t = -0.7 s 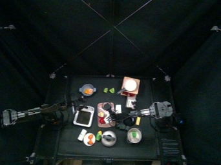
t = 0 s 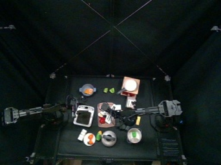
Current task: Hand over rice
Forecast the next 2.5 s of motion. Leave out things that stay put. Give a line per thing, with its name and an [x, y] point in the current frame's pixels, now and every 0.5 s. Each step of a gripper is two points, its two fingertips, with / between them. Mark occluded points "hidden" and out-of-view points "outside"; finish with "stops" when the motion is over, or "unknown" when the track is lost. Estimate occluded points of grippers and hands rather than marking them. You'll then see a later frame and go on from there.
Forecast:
robot's left gripper: [88, 105]/[88, 113] [95, 110]/[92, 118] [99, 111]/[97, 118] stops
robot's right gripper: [103, 116]/[106, 111] [100, 117]/[102, 111] [100, 119]/[102, 112] stops

